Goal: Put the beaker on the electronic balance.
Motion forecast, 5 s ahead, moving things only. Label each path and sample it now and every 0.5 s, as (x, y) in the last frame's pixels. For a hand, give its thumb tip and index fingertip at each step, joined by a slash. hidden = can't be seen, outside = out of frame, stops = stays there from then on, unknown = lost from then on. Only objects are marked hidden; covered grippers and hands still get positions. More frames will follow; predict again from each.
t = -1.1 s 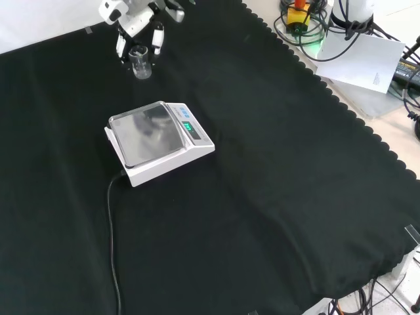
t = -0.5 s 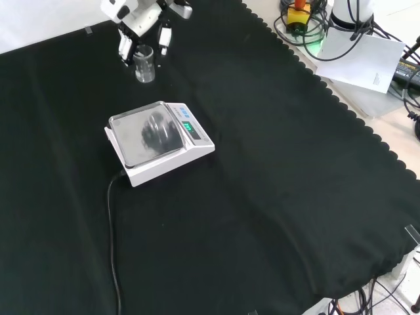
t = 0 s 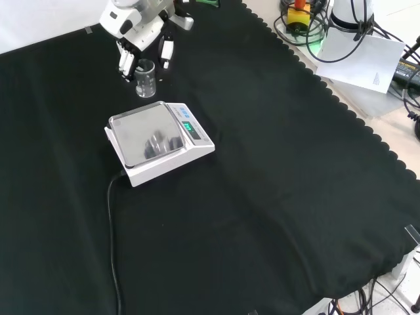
clear glass beaker: (145, 78) (146, 92) (147, 105) (145, 112) (144, 112) (143, 110) (145, 111) stops
white five-fingered robot hand: (161, 77)/(131, 81) (161, 90)/(131, 95) (161, 102)/(133, 110) (159, 109)/(132, 118) (158, 110)/(131, 118) (156, 108)/(130, 116) (159, 110)/(132, 117) (162, 113)/(133, 118) (167, 113)/(123, 118) (169, 108)/(110, 115) (169, 100)/(108, 108)

